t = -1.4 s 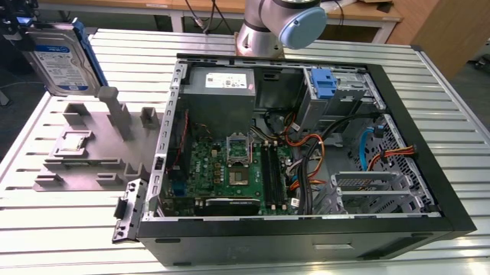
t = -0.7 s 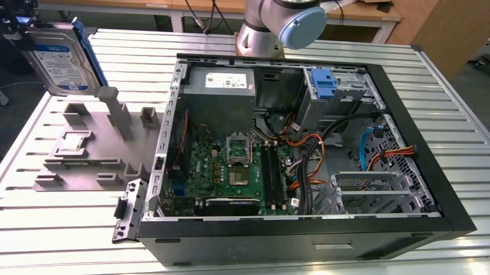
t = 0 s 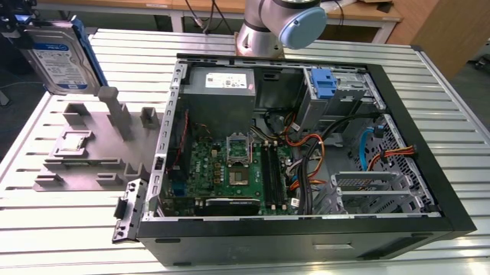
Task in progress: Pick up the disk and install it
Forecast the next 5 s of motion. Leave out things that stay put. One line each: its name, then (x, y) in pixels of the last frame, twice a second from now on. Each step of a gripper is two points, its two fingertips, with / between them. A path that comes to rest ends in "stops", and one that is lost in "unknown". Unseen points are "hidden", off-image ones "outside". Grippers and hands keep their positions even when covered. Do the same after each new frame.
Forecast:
hard disk in blue caddy: (64, 57) (63, 56) (62, 54) (61, 52) (60, 50) (60, 49) (59, 47) (58, 45) (57, 42) stops
gripper: (36, 39)/(28, 48) (35, 37)/(27, 46) (33, 35)/(25, 44) (32, 33)/(24, 42) (31, 31)/(23, 40) (31, 29)/(23, 38) (32, 28)/(24, 38) (30, 25)/(22, 35) (28, 22)/(20, 31) (25, 17)/(17, 27) (25, 17)/(16, 26)

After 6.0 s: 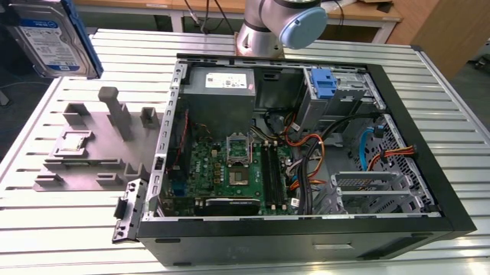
hard disk in blue caddy: (54, 37) (51, 31) (49, 28) (49, 27) (48, 26) (48, 26) (48, 25) stops
gripper: (23, 15)/(15, 25) (21, 11)/(13, 20) (18, 4)/(9, 13) (17, 3)/(9, 13) (17, 3)/(8, 12) (17, 2)/(8, 12) (16, 1)/(7, 11) (16, 0)/(7, 10) stops

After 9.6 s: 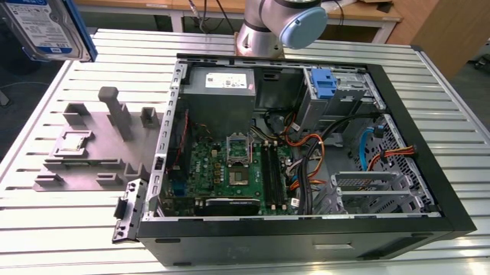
hard disk in blue caddy: (44, 17) (43, 16) (43, 16) (43, 15) (43, 15) (43, 14) (43, 14) (42, 13) (42, 13) (41, 10) (39, 6)
gripper: outside/(1, 1) outside/(1, 0) outside outside outside outside outside outside outside outside outside

